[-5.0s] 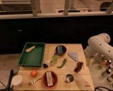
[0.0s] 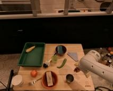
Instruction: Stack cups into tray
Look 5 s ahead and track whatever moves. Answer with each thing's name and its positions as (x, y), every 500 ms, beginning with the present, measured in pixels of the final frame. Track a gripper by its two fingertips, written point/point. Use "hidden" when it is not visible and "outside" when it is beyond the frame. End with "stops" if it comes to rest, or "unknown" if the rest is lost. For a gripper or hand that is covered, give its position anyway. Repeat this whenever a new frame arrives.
robot's right gripper: (87, 77)/(76, 66) (86, 78)/(75, 68) (86, 79)/(74, 69) (86, 80)/(73, 71) (87, 80)/(74, 73) (87, 81)/(74, 74) (89, 81)/(75, 75) (88, 81)/(75, 75) (87, 81)/(73, 76) (86, 82)/(71, 80) (83, 82)/(69, 81)

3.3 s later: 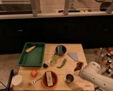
metal cup: (70, 78) (70, 78) (70, 78) (70, 78) (70, 78) (70, 78) (71, 78) (71, 77) (70, 76) (70, 74) (69, 73)
robot's right gripper: (89, 81)/(75, 75) (87, 81)/(74, 75) (86, 81)/(72, 78) (84, 82)/(70, 81) (82, 81)/(68, 81) (80, 82)/(69, 81) (76, 82)/(73, 82) (75, 82)/(74, 82) (74, 82)/(74, 81) (75, 80)/(74, 80) (75, 77)/(74, 77)

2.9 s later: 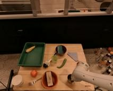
metal cup: (71, 79) (71, 77) (70, 76) (70, 75) (69, 73) (69, 72) (68, 71) (68, 70) (66, 69) (63, 70) (61, 70)
robot's right gripper: (77, 82)/(72, 82) (75, 82)/(74, 82) (75, 82)/(74, 82) (75, 81)/(74, 81) (75, 78)/(74, 78) (75, 74)/(74, 74) (73, 73)/(72, 73) (72, 72)/(71, 72) (69, 71)/(68, 71) (65, 71)/(65, 71) (62, 71)/(61, 71)

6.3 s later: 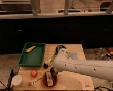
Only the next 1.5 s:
metal cup: (54, 71) (56, 69) (57, 67) (56, 65)
robot's right gripper: (58, 72)/(57, 73) (60, 70)/(60, 71) (61, 69)/(60, 69) (60, 67)/(60, 67)

